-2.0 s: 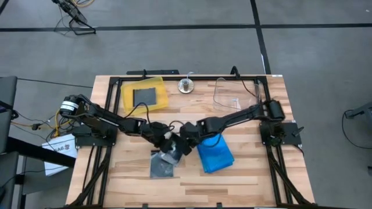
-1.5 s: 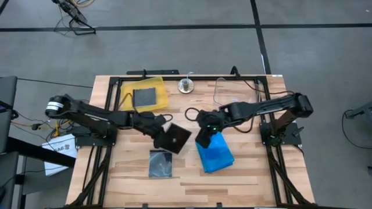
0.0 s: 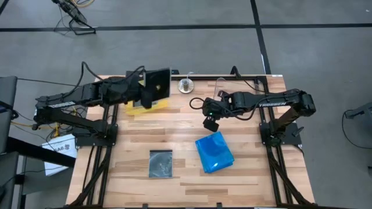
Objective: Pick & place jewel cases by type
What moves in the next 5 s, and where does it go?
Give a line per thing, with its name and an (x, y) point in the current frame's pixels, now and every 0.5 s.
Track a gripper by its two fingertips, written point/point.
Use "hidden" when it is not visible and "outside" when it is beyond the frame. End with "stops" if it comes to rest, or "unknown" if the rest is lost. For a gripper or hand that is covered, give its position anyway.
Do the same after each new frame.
black jewel case: (157, 85) (154, 89) (151, 92) (148, 95) (152, 96) (148, 98) (145, 98) (144, 98) (143, 102) stops
robot's left gripper: (156, 87)/(156, 87) (157, 89)/(157, 89) (157, 98)/(157, 98) (143, 94)/(143, 94) (142, 95)/(142, 95) (142, 97)/(142, 97) (140, 96)/(140, 98) (141, 97)/(143, 104) (149, 99)/(153, 106) (155, 94)/(159, 98) (153, 116)/(155, 118)
robot's right gripper: (210, 111)/(210, 111) (210, 113)/(210, 113) (210, 113)/(210, 113) (210, 111)/(210, 111) (210, 111)/(210, 111) (210, 111)/(210, 111) (207, 111)/(207, 111) (207, 111)/(207, 111) (207, 111)/(207, 111) (206, 113)/(206, 113) (202, 125)/(202, 125)

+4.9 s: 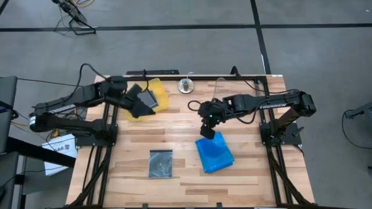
robot's left gripper: (153, 111)/(155, 113) (152, 138)/(156, 139) (146, 144)/(149, 144) (137, 148)/(142, 150) (139, 151)/(143, 152) (139, 157)/(144, 159) (142, 161)/(147, 163) (144, 160)/(149, 163) (144, 159)/(150, 162) (145, 157)/(151, 160) (147, 156)/(152, 160)
robot's right gripper: (202, 122)/(202, 122) (203, 134)/(203, 134) (201, 146)/(201, 146) (187, 148)/(187, 148) (181, 159)/(181, 159) (175, 161)/(175, 161) (180, 157)/(180, 157) (177, 156)/(177, 156) (174, 160)/(174, 160) (170, 160)/(170, 160) (172, 159)/(172, 159)

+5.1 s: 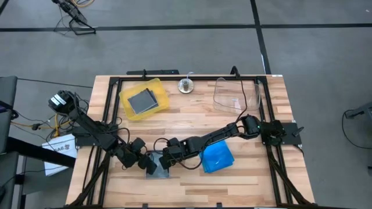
black jewel case: (158, 165) (158, 164) (157, 164) (153, 163) (149, 164) (146, 164) (143, 166) (140, 165) (142, 160) (152, 144) (161, 118)
robot's left gripper: (147, 156)/(152, 160) (150, 157)/(154, 161) (147, 156)/(151, 161) (144, 152)/(148, 158) (143, 151)/(147, 157) (145, 152)/(149, 158) (145, 153)/(149, 158) (142, 149)/(146, 155) (137, 146)/(139, 150) (135, 133)/(133, 135) (136, 127)/(134, 127)
robot's right gripper: (172, 159)/(172, 159) (172, 158)/(172, 158) (172, 159)/(172, 159) (169, 162)/(173, 160) (161, 163)/(167, 161) (148, 164)/(153, 164) (148, 161)/(151, 161) (147, 161)/(147, 161) (145, 161)/(145, 161) (163, 142)/(164, 142) (170, 117)/(170, 117)

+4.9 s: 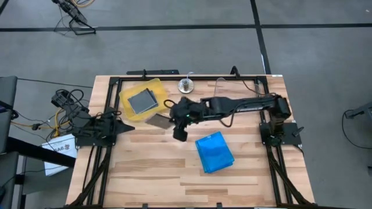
black jewel case: (160, 121) (163, 104) (179, 98) (194, 101) (186, 109) (179, 109) (173, 99) (164, 91) (154, 82) (150, 76) (148, 78)
robot's left gripper: (136, 128)/(134, 129) (136, 119)/(135, 118) (144, 121)/(145, 121) (153, 128)/(155, 129) (155, 131)/(158, 132) (156, 135)/(158, 136) (155, 138)/(158, 138) (151, 132)/(156, 134) stops
robot's right gripper: (170, 121)/(170, 121) (179, 102)/(179, 102) (195, 98)/(195, 98) (203, 101)/(204, 101) (199, 114)/(199, 114) (188, 109)/(188, 108) (182, 99)/(182, 99) (177, 96)/(177, 95) (163, 87)/(163, 87) (162, 79)/(162, 78) (159, 80)/(159, 80)

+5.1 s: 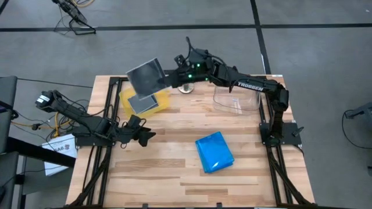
black jewel case: (147, 78) (147, 90) (166, 118) (170, 120) (170, 96) (163, 78) (158, 86) (154, 88) (154, 91) (153, 96) (153, 96)
robot's left gripper: (152, 130)/(156, 134) (152, 129)/(156, 134) (152, 129)/(156, 134) (152, 129)/(156, 134) (151, 140)/(154, 145) (151, 142)/(154, 146) (147, 147)/(150, 151) stops
robot's right gripper: (158, 82)/(158, 82) (159, 88)/(159, 89) (177, 111)/(177, 111) (179, 116)/(178, 116) (180, 96)/(180, 96) (173, 77)/(173, 77) (162, 91)/(162, 90) (160, 89)/(160, 89) (159, 92)/(159, 92) (156, 95)/(157, 95) (155, 96)/(158, 96)

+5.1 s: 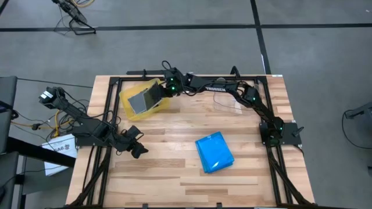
black jewel case: (153, 96) (150, 99) (149, 95) (146, 99) stops
robot's left gripper: (144, 147)/(148, 151) (144, 147)/(148, 151) (144, 147)/(148, 150) (145, 133)/(150, 136) (125, 109)/(133, 112) (130, 102)/(137, 107) (136, 99)/(142, 103) (142, 97)/(146, 101) (146, 100)/(146, 100) stops
robot's right gripper: (155, 96)/(158, 96) (153, 102)/(158, 101) (153, 97)/(157, 93) (151, 102)/(156, 98) (152, 99)/(157, 95) (152, 95)/(156, 93) (175, 107)/(175, 106) (199, 117)/(199, 117) (206, 110)/(206, 110) stops

